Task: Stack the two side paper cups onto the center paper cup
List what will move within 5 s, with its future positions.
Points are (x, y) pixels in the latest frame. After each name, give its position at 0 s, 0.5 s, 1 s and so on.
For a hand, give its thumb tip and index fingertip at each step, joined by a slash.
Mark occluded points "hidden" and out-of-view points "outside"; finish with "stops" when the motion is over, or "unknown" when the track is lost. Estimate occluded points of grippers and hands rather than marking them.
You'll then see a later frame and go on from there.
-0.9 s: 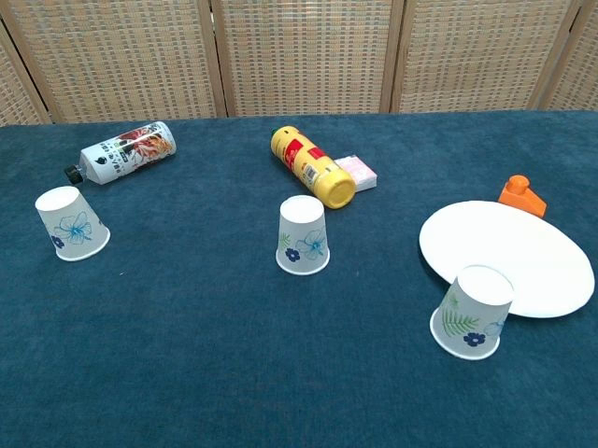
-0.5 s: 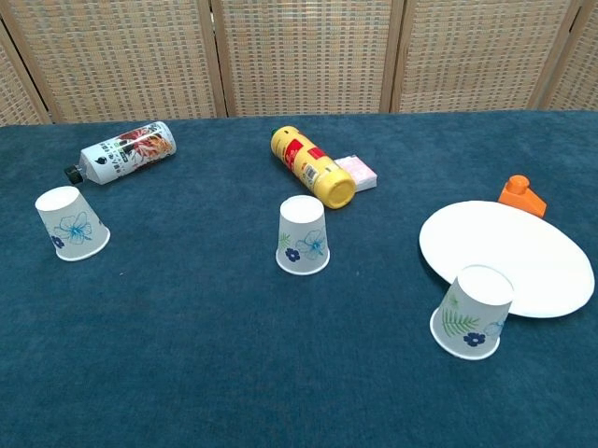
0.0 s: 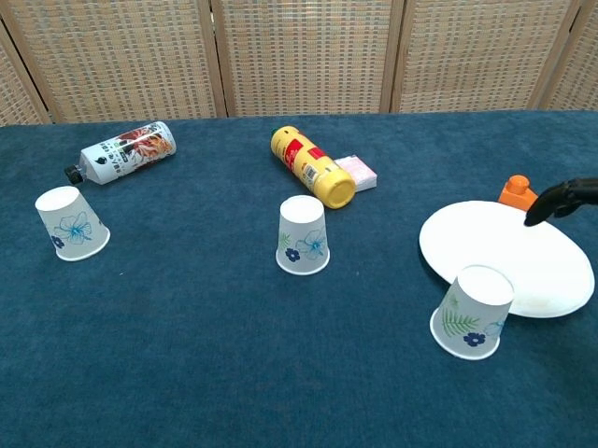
white floral paper cup: (472, 312) (472, 312) (457, 290) (409, 221) (343, 175) (311, 175) (303, 211) (302, 230) stops
left robot hand: outside outside outside outside outside outside outside outside outside (0, 191)/(63, 117) (27, 217)/(89, 145)
right robot hand: (596, 313)/(526, 224) (530, 332)/(456, 259) (492, 302)/(447, 247) (430, 224)/(406, 180) (354, 173)/(337, 133) (316, 171)/(303, 131) (315, 180)/(289, 109) (382, 176)/(331, 80) outside outside outside

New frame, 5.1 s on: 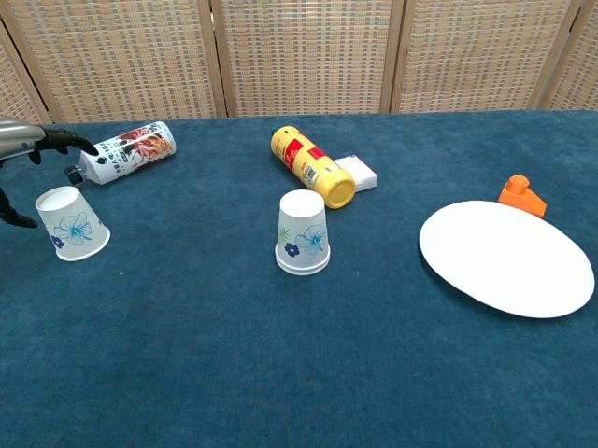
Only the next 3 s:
white floral paper cup: (72, 224) (65, 227) (77, 187) (190, 141) (261, 153) (298, 175) (300, 197)
left robot hand: (36, 225)/(97, 154) (44, 231)/(67, 194) (53, 194)/(72, 153) (163, 146)/(187, 99) (235, 155)/(263, 110) (277, 176)/(302, 135) (278, 197)/(320, 155)

